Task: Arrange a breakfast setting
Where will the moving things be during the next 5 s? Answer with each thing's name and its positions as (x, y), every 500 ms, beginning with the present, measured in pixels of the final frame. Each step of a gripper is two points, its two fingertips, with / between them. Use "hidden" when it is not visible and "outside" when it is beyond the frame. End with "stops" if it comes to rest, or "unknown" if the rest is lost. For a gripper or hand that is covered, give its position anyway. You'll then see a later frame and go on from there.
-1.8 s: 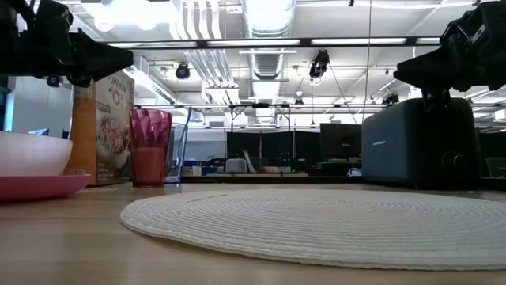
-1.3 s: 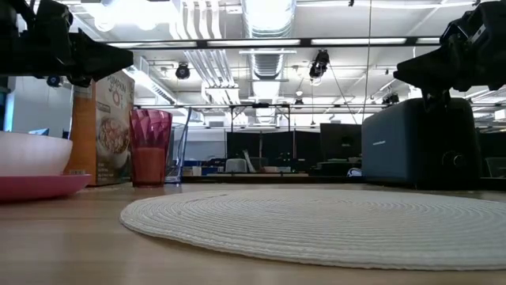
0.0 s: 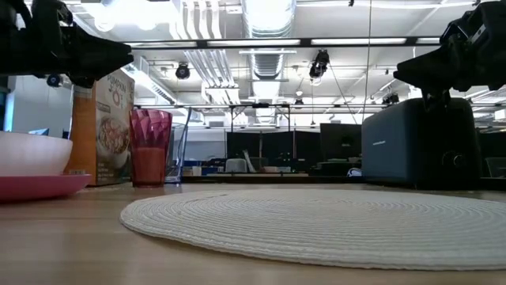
round white woven placemat: (332, 225) (332, 225) (332, 225) (332, 225) (332, 225) (332, 225) (332, 225) (330, 222) (328, 219) (317, 215) (274, 207)
robot's left gripper: (134, 59)/(131, 51) (139, 74)/(137, 61) (138, 100)/(141, 84) (138, 125)/(145, 115) (177, 149)/(183, 143) (221, 170)/(227, 172) (261, 174)/(269, 177) (276, 187)/(285, 193) (267, 198)/(276, 205) (255, 203)/(264, 211) (227, 192)/(232, 200)

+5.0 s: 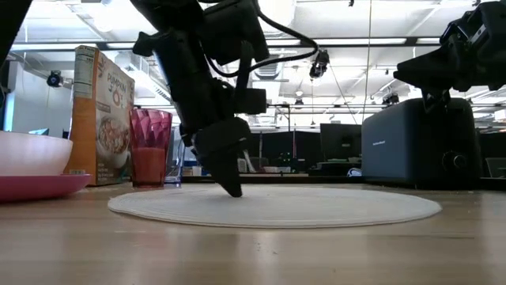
pale pink bowl: (8, 160) (8, 160) (8, 160) (8, 160) (8, 160) (8, 160) (17, 159) (62, 117) (164, 96) (225, 101) (276, 119)
robot's left gripper: (227, 192)/(232, 200) (233, 169)/(239, 174) (168, 130)/(172, 130) (52, 97)/(57, 97) (21, 124)/(23, 134) (18, 152)/(19, 159) (12, 156)/(12, 156) (69, 108)/(69, 108) (151, 81)/(151, 81) (209, 97)/(209, 97) (265, 114)/(265, 114)

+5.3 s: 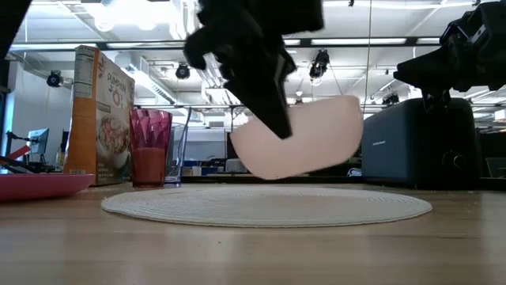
pale pink bowl: (299, 138) (323, 145) (329, 165) stops
magenta plate: (11, 187) (11, 187) (11, 187) (11, 187) (11, 187) (11, 187) (26, 187) (40, 186) (84, 178) (144, 168) (178, 178)
robot's left gripper: (285, 135)/(285, 135) (307, 143)/(307, 143) (312, 154)/(311, 155) (296, 109)/(293, 108) (180, 99)/(178, 100) (56, 157)/(54, 158) (30, 184)/(29, 189) (33, 203)/(31, 206) (70, 171)/(70, 171) (107, 166)/(106, 166) (130, 176)/(129, 177)

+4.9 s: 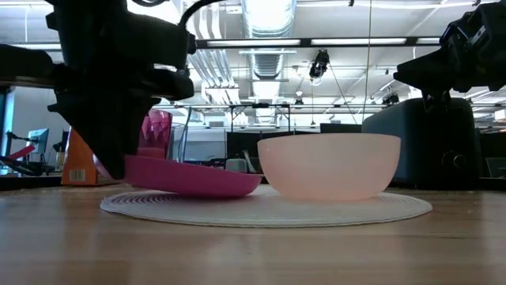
translucent red tumbler: (149, 147) (149, 147) (149, 147) (149, 147) (149, 147) (149, 147) (149, 147) (149, 147) (161, 142) (188, 120) (207, 130)
robot's left gripper: (124, 176)/(123, 177) (136, 172)/(128, 174) (155, 107)/(140, 113) (151, 93)/(145, 97) (165, 99)/(163, 102) (157, 109)/(160, 111) (155, 124)/(156, 126) (153, 129)/(153, 129) (162, 121)/(162, 121) (182, 99)/(182, 99) (193, 108)/(193, 108)

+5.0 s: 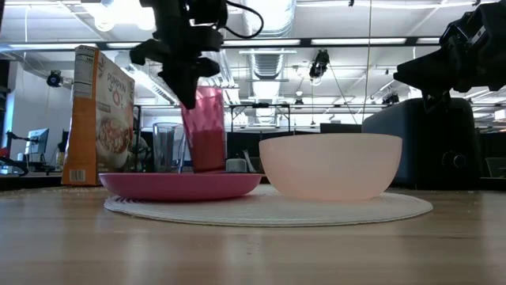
translucent red tumbler: (206, 130) (226, 133) (237, 133) (246, 131) (251, 130) (246, 133) (246, 137) (247, 141) stops
robot's left gripper: (191, 108)/(191, 108) (212, 109)/(212, 109) (218, 111)/(218, 111) (226, 109)/(226, 109) (227, 109)/(227, 109) (224, 112)/(224, 112) (230, 121)/(226, 121) (232, 89)/(227, 89) (185, 61)/(179, 57) (93, 43)/(82, 37) outside

